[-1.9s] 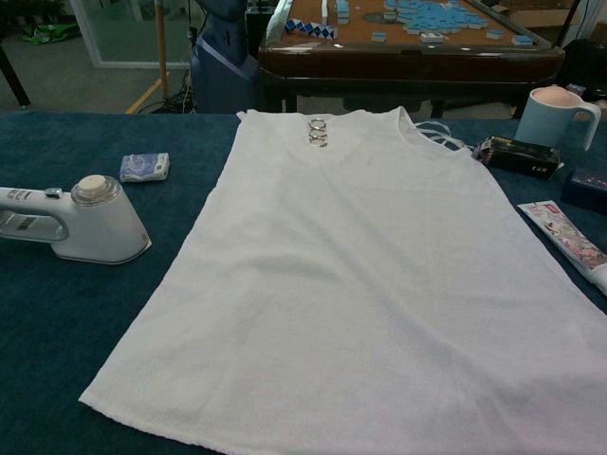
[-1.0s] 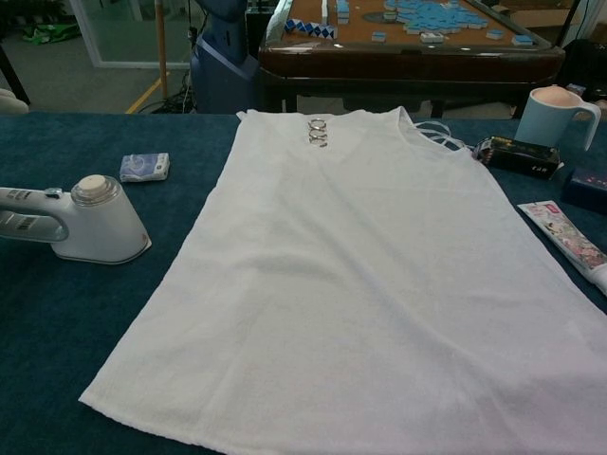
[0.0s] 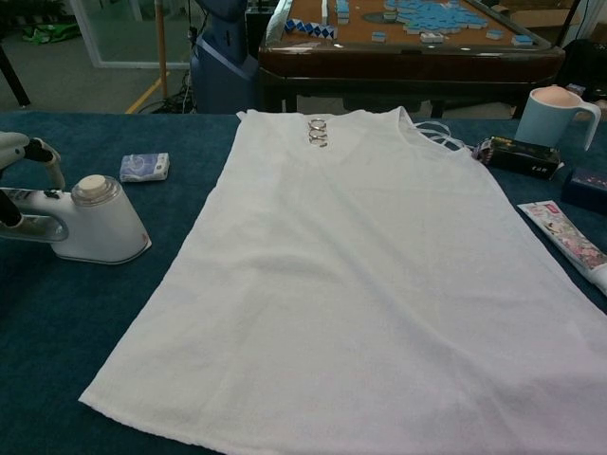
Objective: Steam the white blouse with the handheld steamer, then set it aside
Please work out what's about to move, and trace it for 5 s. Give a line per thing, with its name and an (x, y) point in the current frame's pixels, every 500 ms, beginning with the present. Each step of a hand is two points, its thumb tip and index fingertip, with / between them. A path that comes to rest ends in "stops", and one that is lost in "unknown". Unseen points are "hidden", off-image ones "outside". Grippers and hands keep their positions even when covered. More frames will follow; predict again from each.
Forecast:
white handheld steamer: (78, 220) (79, 219) (79, 220) (85, 218) (84, 201) (97, 180) (130, 189) (186, 211) (220, 233) (243, 245) (264, 252)
left robot hand: (38, 227)/(63, 188) (49, 223)/(66, 193) (51, 226)/(63, 196) (59, 224)/(71, 196) (60, 209)/(70, 181) (72, 191)/(84, 160) (104, 196)/(118, 163) (162, 211)/(176, 178) (199, 228)/(212, 194) (223, 239)/(235, 205) (244, 246)/(255, 212)
right robot hand: outside outside outside outside outside outside outside (569, 345)/(474, 282) (560, 394)/(463, 304) (553, 430)/(455, 328) (553, 440)/(455, 336)

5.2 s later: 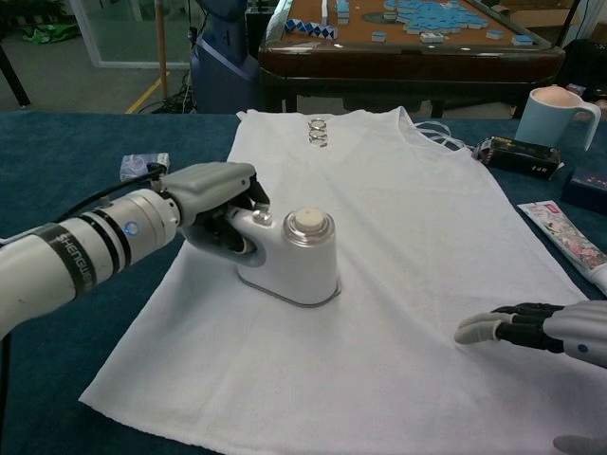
white handheld steamer: (271, 254) (216, 239) (197, 238) (239, 258) (245, 243) (238, 224) (232, 227) (221, 266) (202, 285) (165, 246) (108, 201)
left robot hand: (251, 248)/(263, 213) (196, 233)/(210, 199) (175, 233)/(190, 199) (218, 250)/(233, 212) (226, 237)/(239, 201) (219, 219)/(230, 186) (214, 223)/(226, 190) (199, 260)/(213, 223) (176, 277)/(194, 237) (134, 241)/(155, 201) (83, 204)/(96, 169)
right robot hand: (555, 442)/(455, 337) (549, 442)/(450, 339) (549, 445)/(449, 341) (555, 443)/(455, 338) (556, 442)/(457, 337) (552, 444)/(454, 339) (549, 448)/(451, 345) (552, 453)/(453, 352) (563, 453)/(463, 350) (580, 415)/(475, 299) (602, 243)/(554, 133)

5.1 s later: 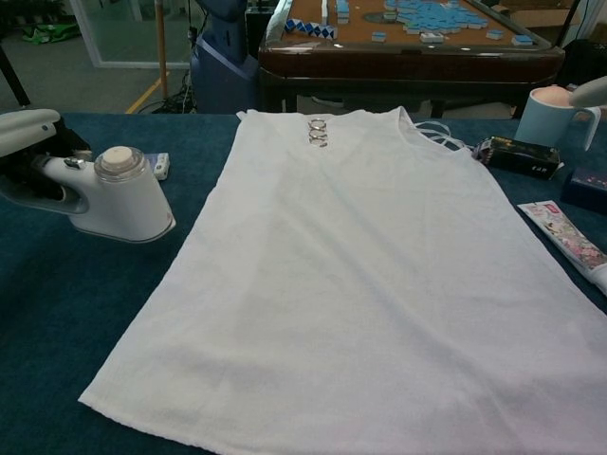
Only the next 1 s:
white handheld steamer: (97, 192) (81, 213) (85, 222)
left robot hand: (73, 196)/(84, 162) (55, 213)/(72, 183) (47, 231)/(79, 147)
right robot hand: (605, 209)/(570, 100) (605, 194)/(587, 91) outside

